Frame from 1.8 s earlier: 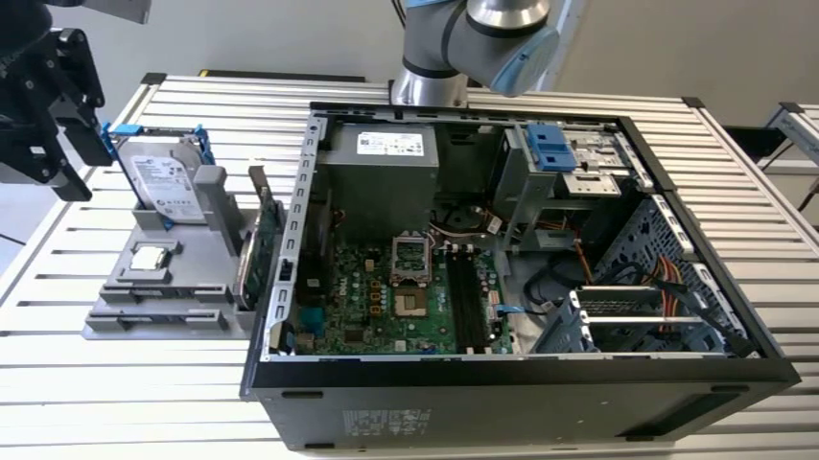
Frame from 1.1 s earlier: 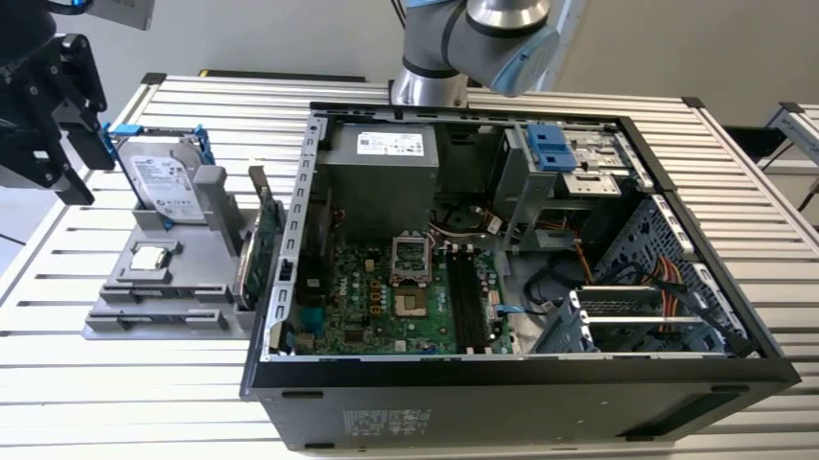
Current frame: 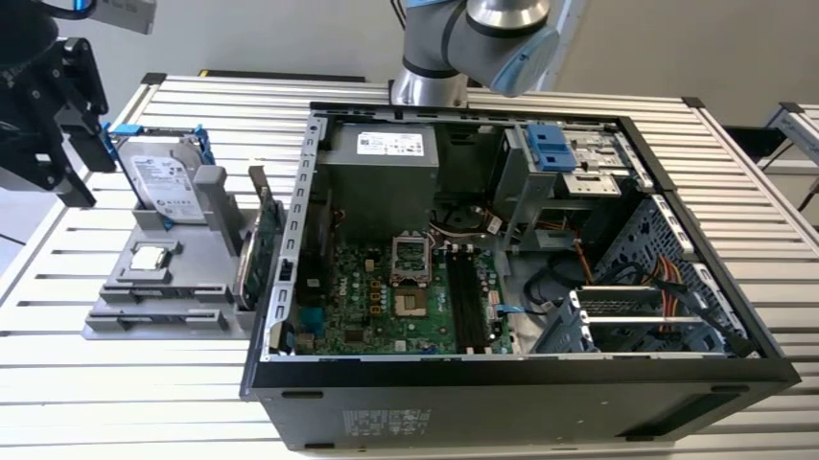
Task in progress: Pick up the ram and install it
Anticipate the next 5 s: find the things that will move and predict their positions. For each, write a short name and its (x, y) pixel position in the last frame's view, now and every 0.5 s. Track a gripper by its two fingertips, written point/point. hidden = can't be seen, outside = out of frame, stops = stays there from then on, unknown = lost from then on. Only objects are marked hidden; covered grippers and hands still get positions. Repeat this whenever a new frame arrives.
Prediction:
gripper: (108, 143)/(63, 216) (109, 145)/(64, 217) (110, 147)/(65, 219) (110, 149)/(66, 221) (111, 150)/(67, 222) (111, 150)/(67, 222) (111, 151)/(67, 223) (112, 152)/(69, 224) stops

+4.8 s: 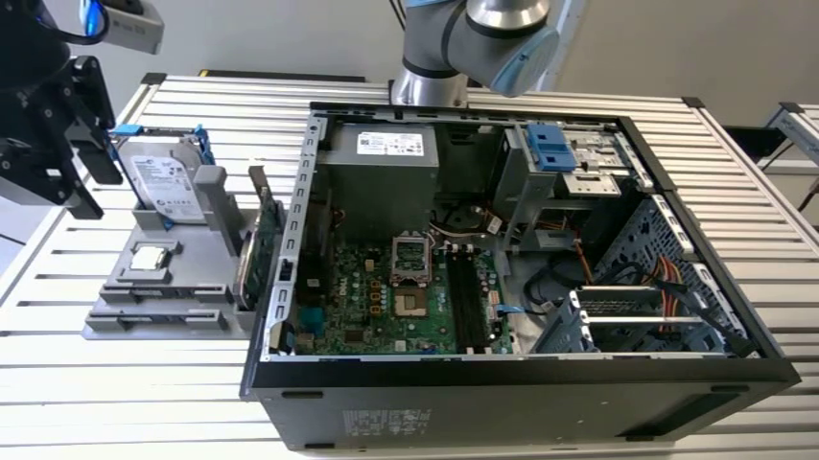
gripper: (115, 156)/(72, 228) (116, 158)/(73, 230) (117, 160)/(74, 232) (117, 162)/(75, 233) (118, 163)/(76, 235) (119, 165)/(77, 236) (120, 166)/(78, 238) stops

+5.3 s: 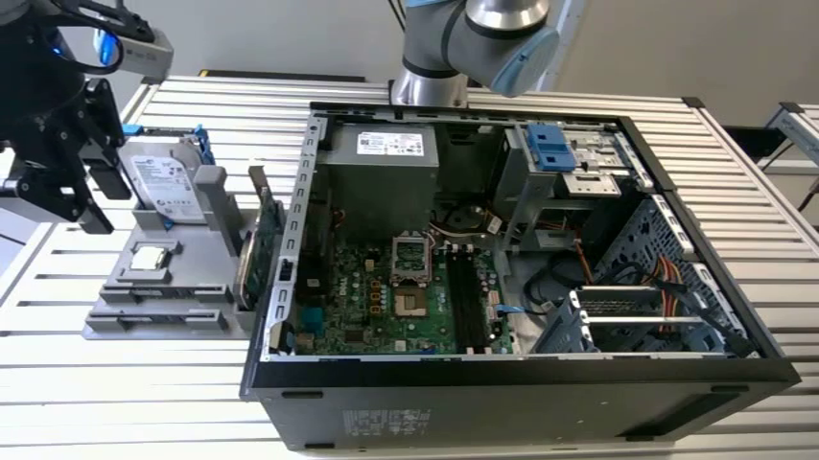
gripper: (124, 172)/(84, 244) (126, 175)/(87, 246) (128, 178)/(90, 249) (129, 180)/(91, 251) (131, 182)/(93, 253) (133, 185)/(96, 255) (135, 188)/(99, 258) (137, 190)/(101, 260) stops

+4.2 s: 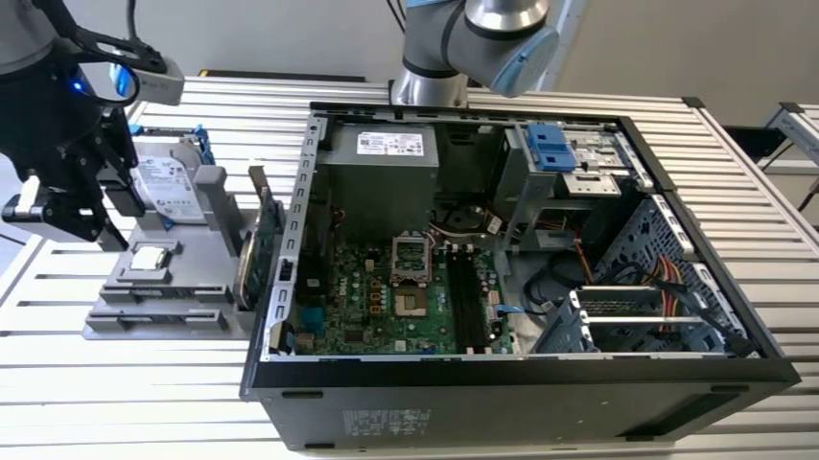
gripper: (137, 191)/(102, 261) (138, 193)/(103, 263) (139, 195)/(104, 265) (140, 197)/(105, 267) (141, 199)/(107, 269) (142, 202)/(109, 272) (144, 206)/(110, 275) (145, 210)/(111, 279) (146, 214)/(113, 282) stops

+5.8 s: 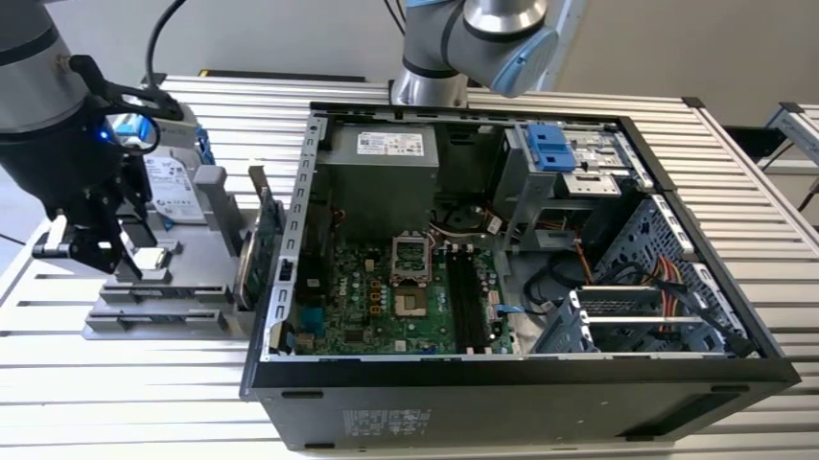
gripper: (151, 223)/(118, 291) (151, 226)/(119, 294) (152, 229)/(120, 297) (153, 232)/(121, 300) (153, 236)/(122, 304) (153, 240)/(122, 308) (154, 244)/(123, 313) (155, 248)/(124, 317) (157, 252)/(126, 321) (158, 256)/(128, 324) (159, 259)/(129, 328)

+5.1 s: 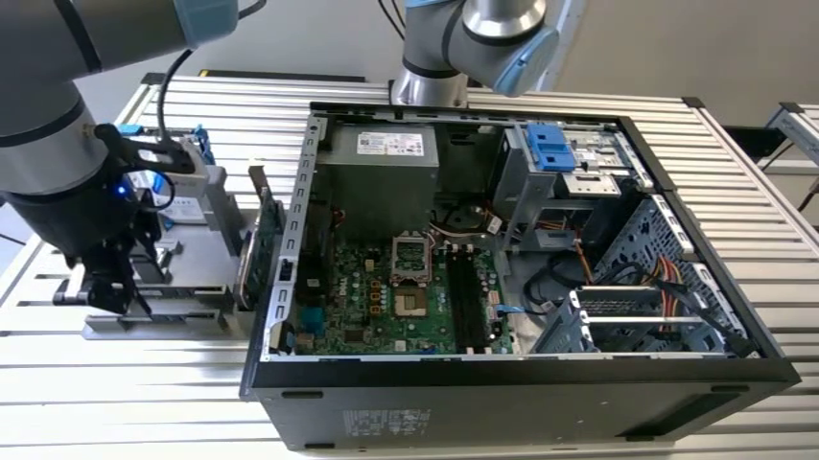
gripper: (159, 259)/(129, 329) (159, 263)/(130, 332) (160, 266)/(131, 335) (162, 269)/(134, 338) (164, 272)/(136, 341) (166, 273)/(139, 341) (168, 274)/(141, 342) stops

